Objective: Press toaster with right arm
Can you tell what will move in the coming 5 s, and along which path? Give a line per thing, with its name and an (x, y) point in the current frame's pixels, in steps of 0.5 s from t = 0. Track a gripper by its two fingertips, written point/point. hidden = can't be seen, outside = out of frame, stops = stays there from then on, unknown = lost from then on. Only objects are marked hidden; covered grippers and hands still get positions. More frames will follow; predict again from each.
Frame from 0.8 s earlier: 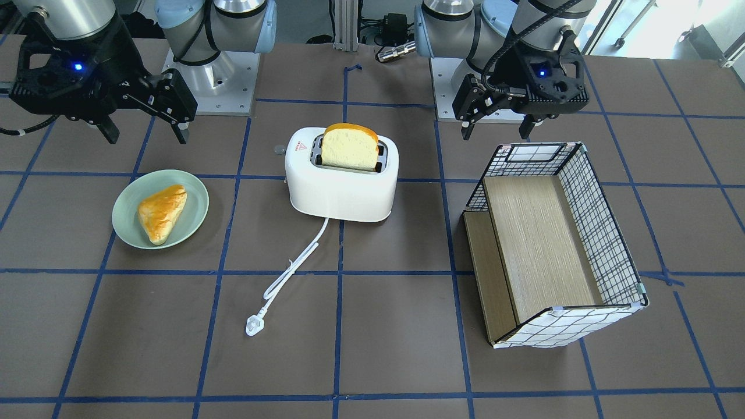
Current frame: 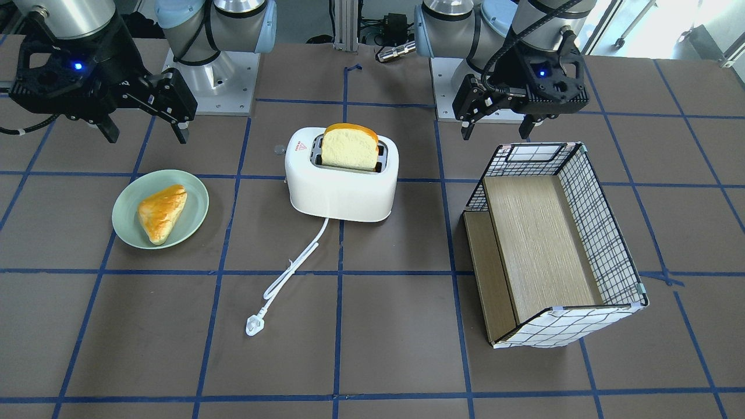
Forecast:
bread slice: (349, 150) (349, 150) (349, 150) (349, 150) (349, 150) (349, 150) (349, 150) (349, 151) (349, 156) (349, 162) (348, 168)
grey toaster lever: (281, 149) (281, 149) (281, 149) (281, 149) (281, 149) (281, 149) (281, 149) (281, 151) (281, 156) (282, 161) (283, 167)
robot's right gripper: (184, 140)/(119, 139) (189, 105)/(131, 99) (197, 72)/(181, 69) (225, 103)/(225, 103) (250, 139)/(250, 139) (269, 147)/(269, 147) (278, 146)/(278, 146) (280, 149)/(280, 149) (280, 153)/(280, 153) (281, 157)/(281, 157) (283, 163)/(282, 163)

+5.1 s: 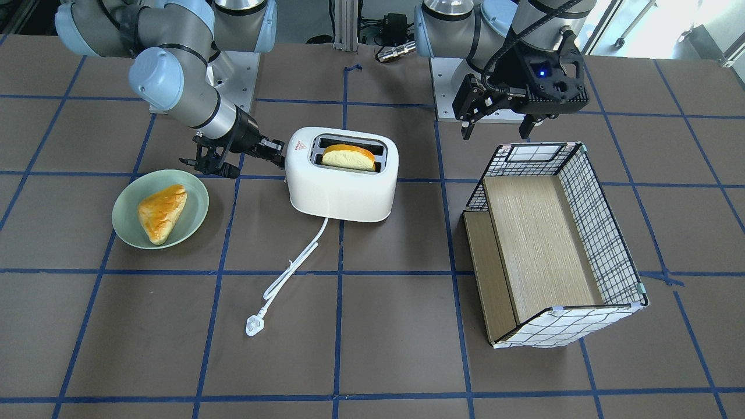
bread slice: (348, 169) (349, 158) (350, 148) stops
grey toaster lever: (283, 168) (282, 157) (281, 148) stops
robot's right gripper: (282, 163)/(282, 163) (265, 168)/(264, 168) (238, 171)/(238, 171) (198, 165)/(198, 165) (176, 163)/(145, 162) (192, 133)/(129, 135) (180, 131)/(113, 136) (171, 142)/(102, 145) (171, 163)/(103, 162) (175, 150)/(108, 151) (187, 148)/(121, 152)

